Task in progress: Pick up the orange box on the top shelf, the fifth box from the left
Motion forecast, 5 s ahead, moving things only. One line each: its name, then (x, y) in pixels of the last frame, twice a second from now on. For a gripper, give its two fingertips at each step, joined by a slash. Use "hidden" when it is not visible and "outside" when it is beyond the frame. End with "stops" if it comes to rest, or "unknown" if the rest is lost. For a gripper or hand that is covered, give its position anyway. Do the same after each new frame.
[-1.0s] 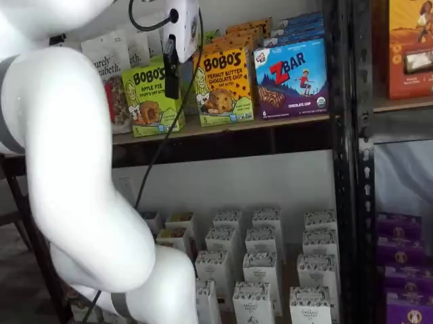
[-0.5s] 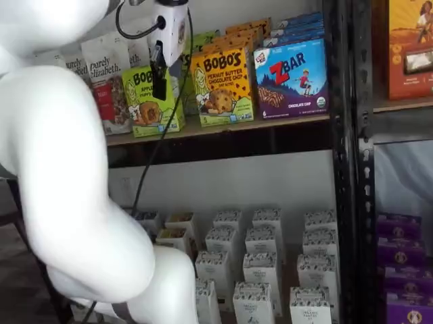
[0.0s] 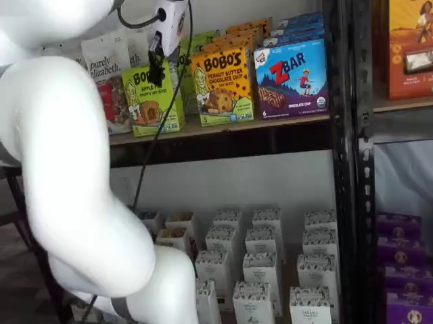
gripper: (157, 83)/(173, 62) (167, 67)/(182, 44) (180, 63)/(194, 38) (194, 71)/(206, 46) (200, 74)/(211, 50) (199, 76)/(210, 54) (201, 77)/(211, 58) (203, 80)/(212, 63) (202, 80)/(211, 64) (205, 78)/(214, 64) (208, 77)/(217, 62)

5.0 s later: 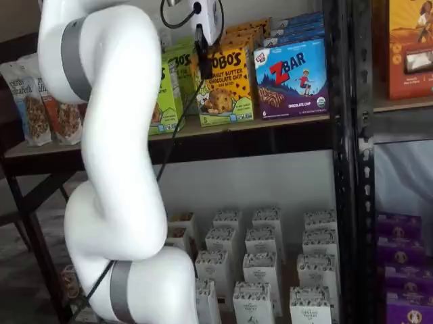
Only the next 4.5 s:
orange Bobo's peanut butter chocolate chip box: (223, 86) (223, 86) (223, 86) (223, 86) (222, 86) (222, 86) (221, 86) (220, 85) (214, 85) (211, 91)
gripper: (208, 77)/(217, 62) (209, 77)/(217, 63) (211, 76)/(217, 65) (211, 76)/(217, 65) (210, 76)/(217, 65) (210, 76)/(216, 66) (211, 76)/(215, 69) (211, 76)/(215, 70) (203, 73)/(207, 67) (198, 79)/(203, 72)

